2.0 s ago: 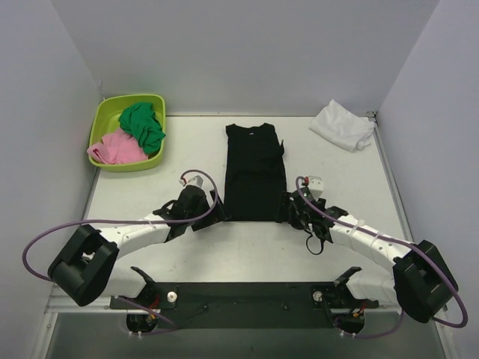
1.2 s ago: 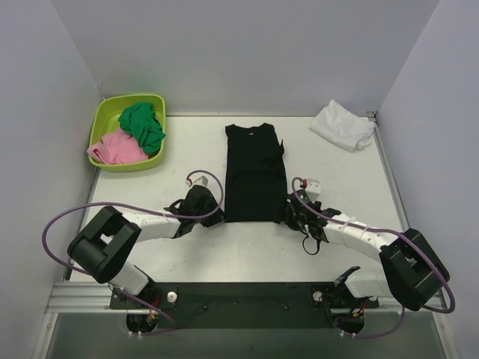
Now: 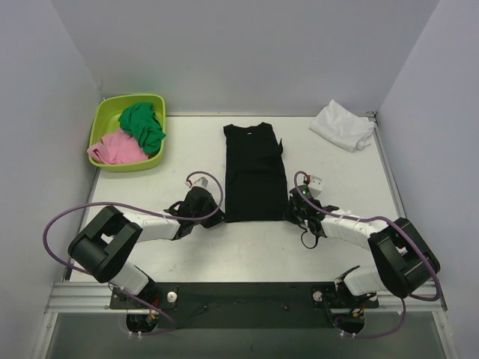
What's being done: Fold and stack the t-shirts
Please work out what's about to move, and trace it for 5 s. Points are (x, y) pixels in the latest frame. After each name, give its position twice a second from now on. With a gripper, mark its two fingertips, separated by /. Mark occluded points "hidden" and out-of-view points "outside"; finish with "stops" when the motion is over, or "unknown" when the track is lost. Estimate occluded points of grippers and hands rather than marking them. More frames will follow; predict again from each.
black t-shirt: (255, 173) (250, 177) (245, 182) (243, 183) (244, 180) (241, 177) (240, 174) (240, 176) (241, 180) (242, 190) (242, 200)
robot's left gripper: (227, 218)/(227, 218) (226, 244)/(226, 244) (222, 228)/(222, 228) (215, 188)/(215, 188) (213, 175)/(213, 175) (202, 164)/(211, 157) (199, 149)/(215, 137) (236, 169)/(252, 161) (235, 186)/(250, 179) (235, 202)/(249, 197) (237, 200)/(251, 202)
robot's right gripper: (284, 213)/(286, 214) (281, 237)/(284, 237) (278, 221)/(280, 221) (279, 180)/(282, 181) (266, 163)/(268, 163) (256, 146)/(263, 148) (251, 139)/(275, 145) (267, 133)/(290, 141) (246, 144)/(268, 153) (231, 153)/(249, 165) (231, 171)/(249, 182)

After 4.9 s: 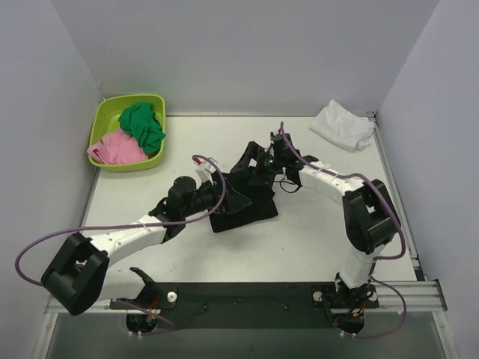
black t-shirt: (242, 200) (242, 200) (242, 200) (242, 200) (242, 200) (242, 200) (243, 200) (244, 199) (246, 193) (253, 177) (253, 177)
robot's left gripper: (237, 199)/(250, 200) (234, 210)/(248, 214) (234, 221)/(247, 224) (237, 225)/(249, 227) (240, 223)/(251, 227) (237, 218)/(248, 222) (233, 213)/(245, 215) (236, 216)/(246, 218) (236, 219)/(246, 222) (238, 220)/(248, 223) (247, 187)/(260, 193)
robot's right gripper: (231, 172)/(249, 183) (227, 173)/(244, 183) (221, 170)/(237, 181) (220, 170)/(235, 181) (221, 174)/(236, 186) (222, 172)/(237, 184) (223, 171)/(238, 183) (230, 172)/(244, 185) (235, 156)/(245, 170) (250, 139)/(261, 152) (256, 131)/(268, 142)

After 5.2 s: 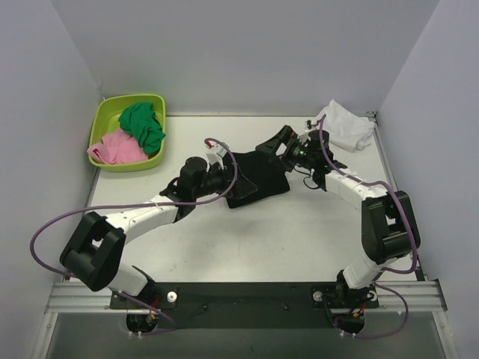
white folded t-shirt: (342, 126) (342, 126) (342, 126) (342, 126) (342, 126) (343, 126) (343, 126) (344, 127) (340, 139) (332, 155) (329, 159)
robot's left gripper: (241, 184)/(256, 187) (228, 180)/(244, 180) (222, 181)/(237, 179) (219, 181)/(234, 179) (214, 195)/(230, 192) (218, 202)/(234, 199) (220, 205)/(236, 202) (220, 205)/(236, 202) (219, 204)/(234, 202) (216, 209)/(231, 208) (219, 224)/(236, 222)
robot's right gripper: (257, 147)/(270, 159) (256, 162)/(267, 175) (259, 169)/(270, 181) (265, 146)/(283, 156) (297, 115)/(319, 125) (313, 119)/(331, 133) (310, 109)/(327, 124) (312, 114)/(326, 131) (312, 130)/(326, 149) (305, 154)/(320, 172) (291, 136)/(313, 148)

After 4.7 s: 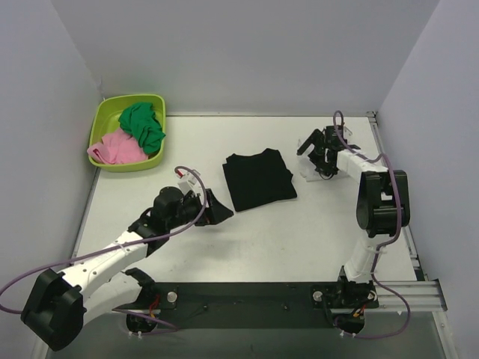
black t-shirt: (259, 179) (259, 179) (259, 179) (259, 179) (261, 177) (259, 177) (245, 191) (241, 194) (237, 196) stops
robot's left gripper: (217, 213)/(233, 212) (221, 226)/(239, 222) (231, 217)/(249, 212) (237, 212)/(254, 205) (241, 206)/(248, 202) (239, 203)/(239, 203) (223, 220)/(223, 220) (219, 224)/(219, 224) (216, 224)/(216, 224) (213, 225)/(213, 225) (211, 225)/(211, 225)
robot's right gripper: (298, 154)/(316, 169) (293, 129)/(317, 139) (293, 136)/(318, 145) (294, 142)/(319, 151) (293, 145)/(318, 155) (290, 147)/(314, 155) (269, 167)/(291, 173) (252, 173)/(274, 177) (243, 173)/(262, 176) (251, 176)/(256, 177) (251, 178)/(253, 178)

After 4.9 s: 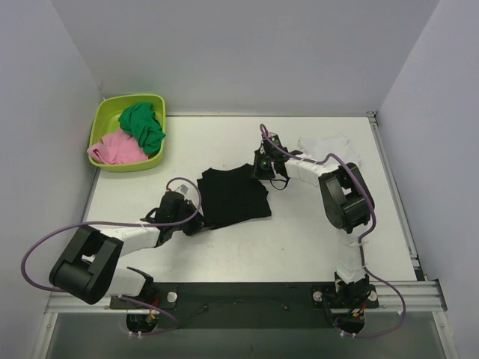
black t-shirt: (234, 196) (242, 181) (274, 158) (304, 139) (325, 134) (328, 141) (332, 148) (333, 151) stops
robot's left gripper: (212, 225)/(212, 225) (217, 208)/(217, 208) (251, 180)/(251, 180) (280, 163)/(280, 163) (300, 161)/(300, 161) (311, 163)/(311, 163) (308, 175)/(308, 175) (300, 177)/(312, 173) (287, 189)/(298, 184) (274, 191)/(285, 186) (257, 194)/(269, 189)
robot's right gripper: (251, 178)/(253, 178) (261, 157)/(263, 158) (293, 136)/(295, 137) (322, 109)/(324, 110) (342, 106)/(344, 108) (345, 118)/(347, 119) (345, 124)/(347, 125) (344, 129)/(346, 130) (338, 129)/(350, 133) (334, 125)/(359, 132) (308, 123)/(333, 130)

